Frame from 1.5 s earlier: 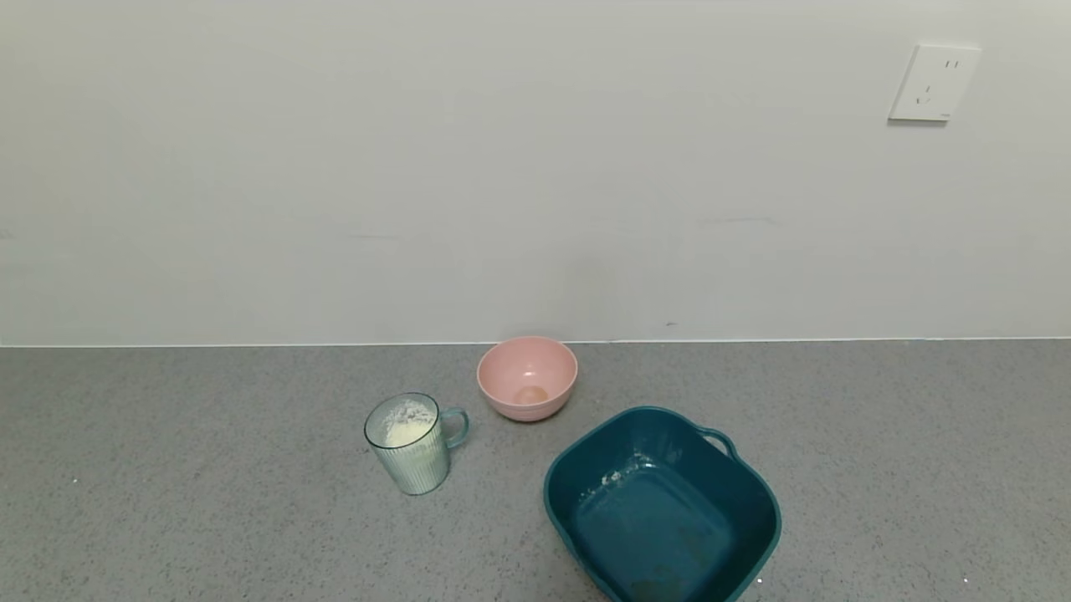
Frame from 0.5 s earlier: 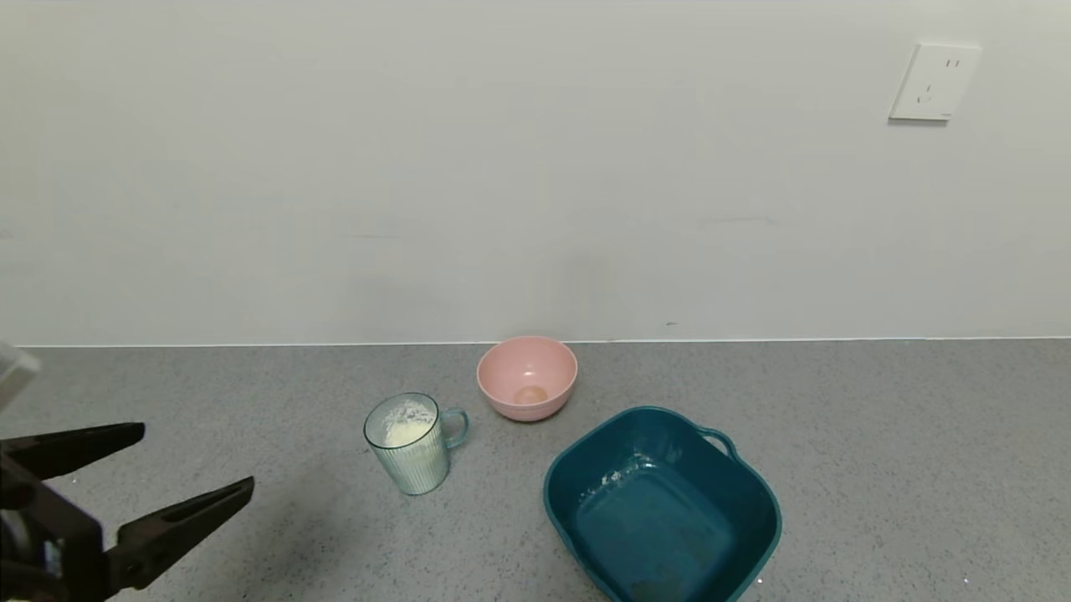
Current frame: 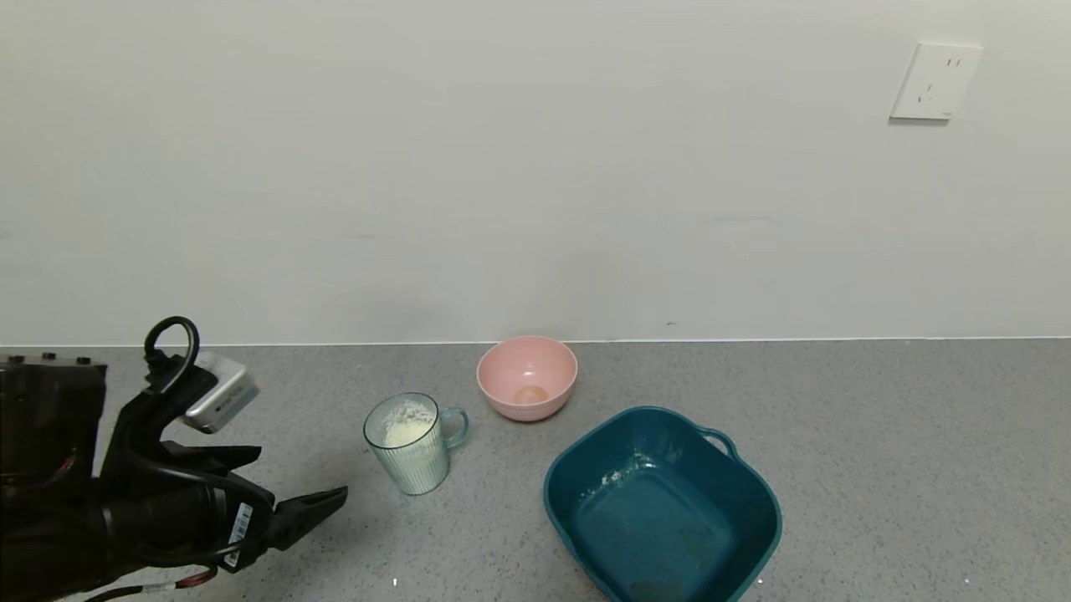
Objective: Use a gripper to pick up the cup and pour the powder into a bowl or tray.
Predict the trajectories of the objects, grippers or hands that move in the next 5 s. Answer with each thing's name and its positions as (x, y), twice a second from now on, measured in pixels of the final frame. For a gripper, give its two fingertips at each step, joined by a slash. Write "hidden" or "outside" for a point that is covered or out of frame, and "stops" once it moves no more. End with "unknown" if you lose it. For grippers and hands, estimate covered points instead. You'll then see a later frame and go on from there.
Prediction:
robot's left gripper: (255, 452)/(339, 489) (301, 464)/(375, 499) (327, 477)/(395, 511) (347, 459)/(412, 489) (357, 444)/(421, 472) (369, 456)/(430, 484) (374, 443)/(436, 467) (380, 444)/(441, 466) (382, 442)/(443, 462) (389, 443)/(436, 458) (390, 441)/(434, 456)

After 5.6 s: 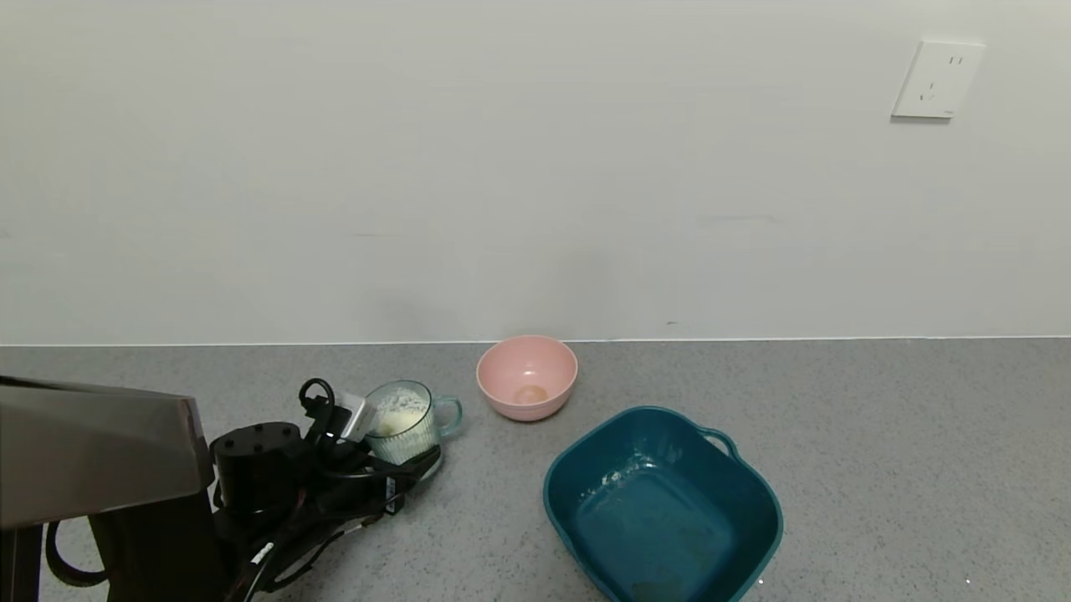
clear glass cup with handle: (405, 431) (397, 427) (385, 395) (405, 320) (465, 301) (497, 324) (524, 352) (549, 378) (556, 381) (563, 384) (565, 385)
white powder: (405, 440) (397, 436) (385, 403) (403, 330) (462, 311) hidden hidden hidden hidden hidden hidden
robot's left gripper: (385, 434)/(430, 448) (372, 430)/(420, 444) (353, 404)/(403, 421) (365, 319)/(420, 346) (412, 295)/(464, 335) (468, 318)/(511, 366) (490, 335)/(520, 389) (508, 345)/(528, 403) (525, 346)/(532, 405) (544, 345)/(539, 404) (552, 341)/(539, 399)

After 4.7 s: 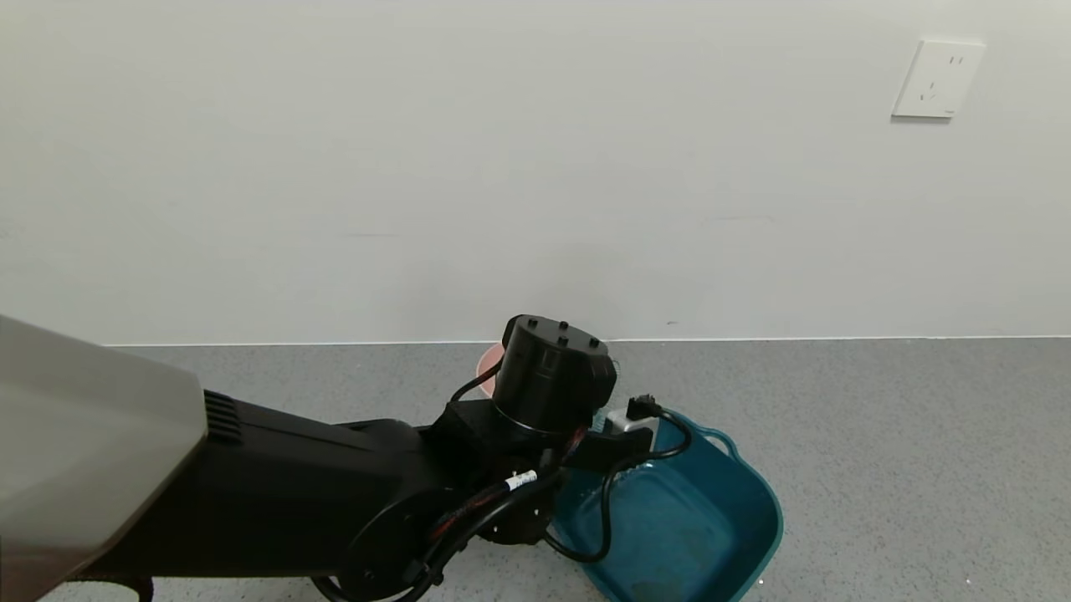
clear glass cup with handle: (566, 385) (565, 385) (564, 386) (561, 394) (564, 408) (578, 411) (587, 413) (575, 411) (569, 408) (575, 409) (584, 408)
white powder: hidden hidden (561, 398) (557, 403) (557, 409) (571, 410) (580, 411) (569, 410) hidden hidden hidden
robot's left gripper: (546, 344)/(538, 403) (554, 344)/(539, 401) (559, 349)/(539, 406) (560, 357)/(535, 414) (564, 369)/(535, 426) (565, 372)/(537, 428) (591, 374)/(566, 429) (572, 374)/(541, 428) (572, 368)/(536, 422) (574, 374)/(537, 427) (583, 357)/(555, 412)

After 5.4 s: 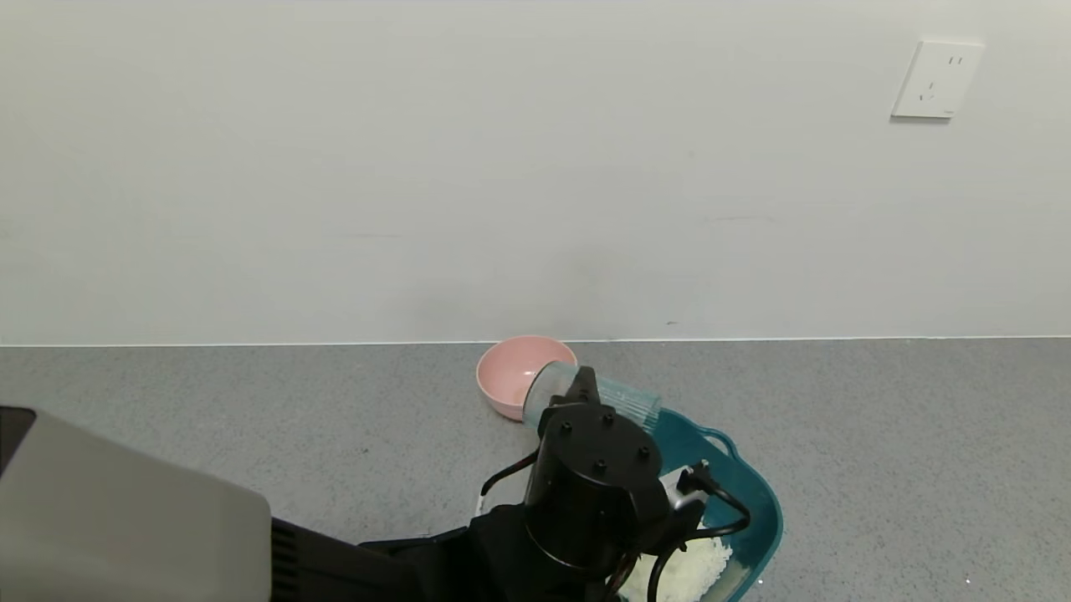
clear glass cup with handle: (591, 406) (591, 416) (583, 407) (544, 399) (448, 376) (389, 362) (390, 357) (403, 370) (409, 378) (411, 382) (412, 388)
robot's left gripper: (579, 375)/(568, 433) (557, 393)/(578, 450) (533, 391)/(580, 437) (494, 395)/(551, 435) (416, 370)/(470, 401) (365, 363)/(414, 387) (369, 359)/(415, 374) (386, 374)/(428, 387) (392, 379)/(432, 388) (394, 385)/(434, 394) (390, 388)/(438, 399)

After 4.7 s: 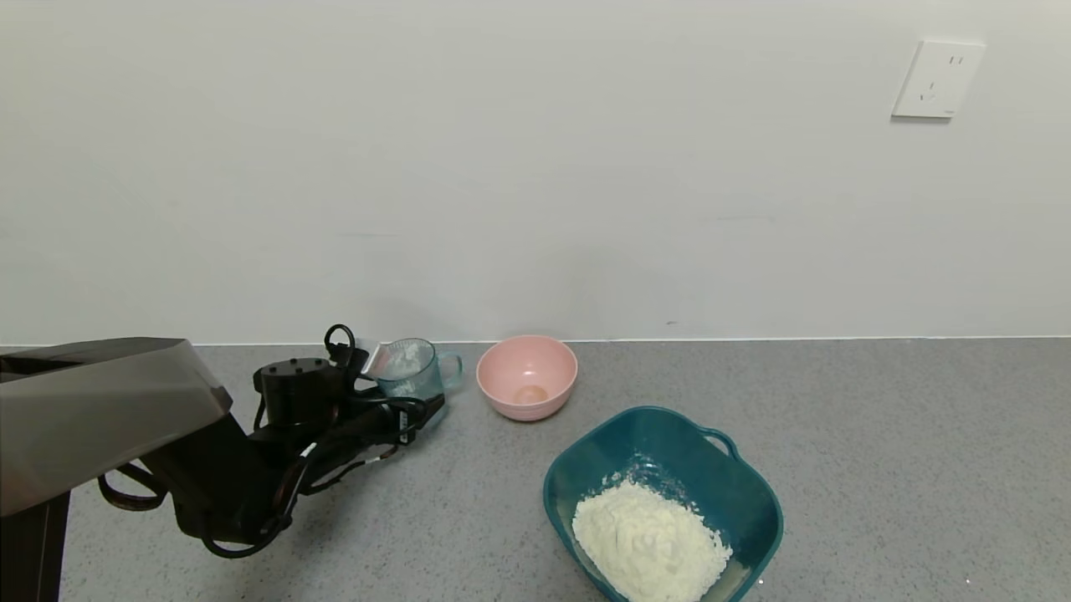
robot's left gripper: (392, 387)/(436, 397) (388, 388)/(439, 400) (387, 388)/(441, 400) (387, 387)/(442, 400) (378, 393)/(436, 407) (325, 395)/(394, 409) (222, 425)/(312, 439) (49, 532)/(175, 559) outside outside outside

